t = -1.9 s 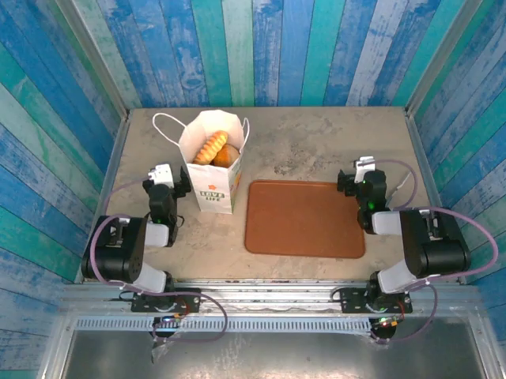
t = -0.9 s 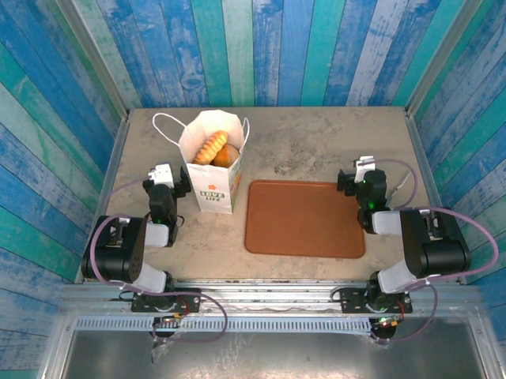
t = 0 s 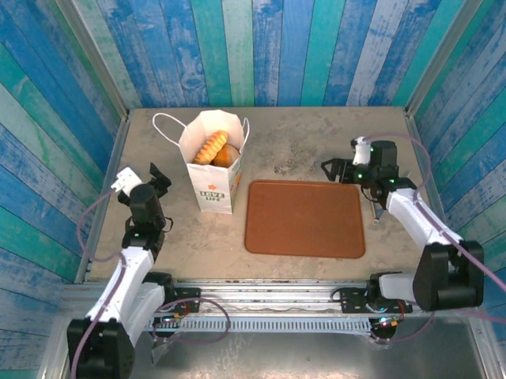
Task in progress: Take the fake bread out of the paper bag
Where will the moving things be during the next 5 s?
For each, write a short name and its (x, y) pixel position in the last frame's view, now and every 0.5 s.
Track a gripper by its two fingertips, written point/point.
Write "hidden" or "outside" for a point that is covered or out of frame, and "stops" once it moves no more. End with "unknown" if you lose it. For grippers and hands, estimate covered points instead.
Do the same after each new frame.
white paper bag: (213, 161) (213, 161) (213, 161) (213, 161) (213, 161) (213, 161) (213, 161) (213, 161) (210, 160) (178, 157) (178, 173)
brown tray: (304, 219) (305, 217) (306, 209) (306, 194) (306, 187) stops
long ridged bread: (210, 148) (210, 148) (210, 148) (210, 148) (210, 148) (210, 148) (210, 148) (210, 148) (210, 148) (172, 144) (177, 155)
round bread bun: (225, 156) (225, 156) (225, 156) (225, 156) (225, 156) (225, 156) (225, 156) (225, 156) (224, 156) (186, 156) hidden
robot's left gripper: (129, 182)/(152, 165) (140, 191)/(160, 174) (140, 186)/(162, 171) (132, 177)/(157, 162) (134, 160)/(159, 145) (136, 139)/(156, 121) (156, 124)/(163, 112) (163, 125)/(166, 120) (164, 119)/(164, 119) (138, 97)/(138, 97) (153, 122)/(153, 122)
robot's right gripper: (323, 165)/(345, 167) (293, 190)/(312, 190) (291, 183)/(309, 182) (291, 161)/(308, 162) (289, 156)/(307, 158) (289, 128)/(306, 131) (262, 135)/(275, 137) (233, 131)/(248, 132) (244, 131)/(249, 131) (235, 135)/(235, 135) (235, 167)/(235, 167)

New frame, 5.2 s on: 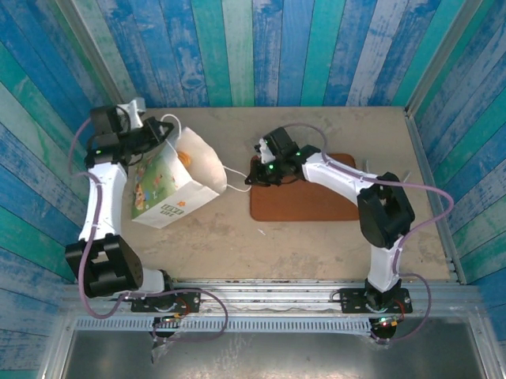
white paper bag: (178, 179) (187, 183) (197, 186) stops
long ridged bread: (179, 159) hidden hidden hidden (220, 188) stops
robot's left gripper: (172, 126)/(172, 126) (205, 130)/(205, 130) (219, 147)/(219, 147) (206, 159)/(206, 159) (208, 156)/(208, 156) (216, 157)/(217, 157) (216, 158)/(216, 158) (221, 160)/(221, 160) (225, 161)/(225, 161) stops
robot's right gripper: (247, 182)/(247, 182) (261, 188)/(262, 188) (266, 202)/(266, 202) (250, 214)/(250, 214) (251, 209)/(251, 209) (261, 201)/(268, 202) (298, 167)/(314, 170) (297, 170)/(311, 172) (304, 171)/(318, 174) (294, 163)/(305, 167) (368, 179)/(383, 188)

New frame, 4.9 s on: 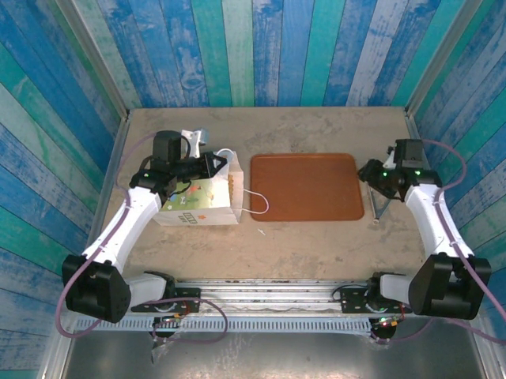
white-tipped tongs: (383, 190) (383, 190) (383, 190) (383, 190) (383, 190) (383, 190) (383, 190) (383, 189) (382, 182) (382, 175) (374, 170)
robot's left gripper: (226, 161)/(226, 161) (226, 161)/(226, 161) (227, 160)/(228, 160) (225, 155)/(230, 154) (226, 156)/(226, 156) (224, 156)/(224, 156) (223, 153)/(223, 153) (223, 154)/(223, 154) (222, 153)/(222, 153) (218, 150)/(218, 150) (217, 149)/(217, 149)
robot's right gripper: (359, 172)/(373, 182) (372, 200)/(392, 209) (367, 199)/(392, 208) (368, 200)/(392, 208) (368, 199)/(392, 206) (367, 198)/(392, 204) (367, 197)/(391, 202) (369, 197)/(390, 201) (369, 196)/(387, 200) (379, 181)/(393, 185) (370, 173)/(385, 177)

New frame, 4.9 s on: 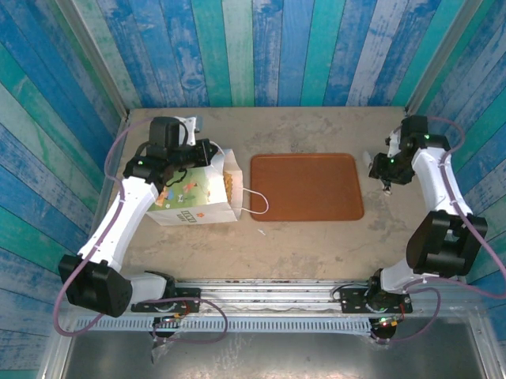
long ridged bread: (224, 188) (219, 195) (215, 203) (214, 201) (213, 198) (213, 196) (219, 190) (226, 184) (277, 165) (318, 166) (310, 188)
white-tipped tongs: (382, 169) (343, 172) (305, 175) (276, 194) (251, 211) (240, 206) (248, 199) (256, 193) (301, 181) (331, 185) (322, 196)
robot's left gripper: (217, 149)/(217, 149) (215, 148)/(215, 148) (200, 153)/(200, 153) (196, 149)/(196, 149) (198, 146)/(198, 146) (201, 145)/(201, 145) (201, 144)/(201, 144) (203, 141)/(203, 141) (209, 140)/(209, 140) stops
robot's right gripper: (371, 175)/(386, 179) (360, 170)/(375, 173) (308, 180)/(319, 175) (267, 215)/(274, 208) (251, 220)/(259, 217) (240, 212)/(248, 211) (242, 206)/(247, 205) (252, 200)/(257, 198) (288, 184)/(294, 181) (338, 195)/(346, 193) (315, 209)/(325, 205)

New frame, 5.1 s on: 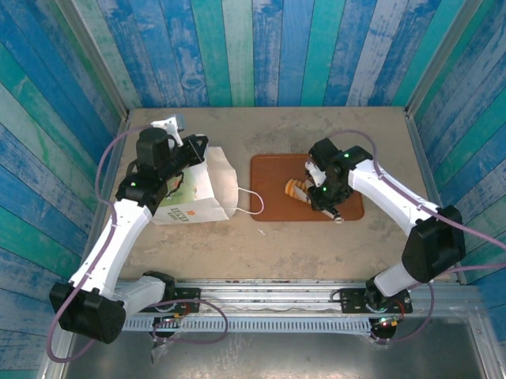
long ridged bread: (306, 193) (306, 193) (306, 193) (323, 179) (342, 175) stops
white-tipped tongs: (319, 198) (319, 194) (320, 197) (336, 185) (348, 179) (346, 179) (345, 180) (348, 181) (350, 180) (350, 179) (356, 170)
robot's right gripper: (314, 208)/(324, 205) (318, 201)/(333, 194) (319, 204)/(333, 195) (339, 188)/(350, 186) (341, 186)/(354, 189) (340, 185)/(357, 189) (339, 185)/(356, 190) (344, 185)/(361, 185) (346, 188)/(359, 189) (344, 187)/(358, 190) (348, 176)/(365, 178)

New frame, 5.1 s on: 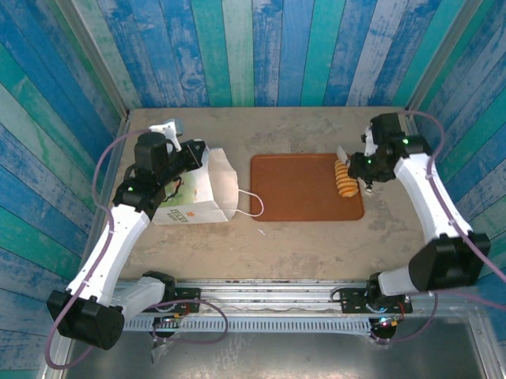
white paper bag: (193, 187) (191, 199) (189, 199) (188, 197) stops
white-tipped tongs: (357, 167) (338, 169) (288, 197) (260, 201) (233, 205) (225, 206) (229, 211) (219, 214) (213, 213) (213, 211) (213, 208)
robot's left gripper: (204, 144)/(204, 144) (187, 158)/(187, 158) (182, 158)/(182, 158) (186, 152)/(186, 152) (192, 153)/(192, 153) (188, 154)/(188, 154) (185, 153)/(185, 153) (189, 154)/(189, 154) (190, 154)/(190, 154) stops
robot's right gripper: (349, 173)/(366, 175) (334, 176)/(346, 175) (291, 208)/(296, 202) (260, 231)/(266, 225) (224, 216)/(234, 213) (221, 217)/(229, 214) (239, 215)/(248, 208) (216, 218)/(229, 214) (222, 212)/(229, 209) (229, 215)/(240, 209) (216, 214)/(230, 212)

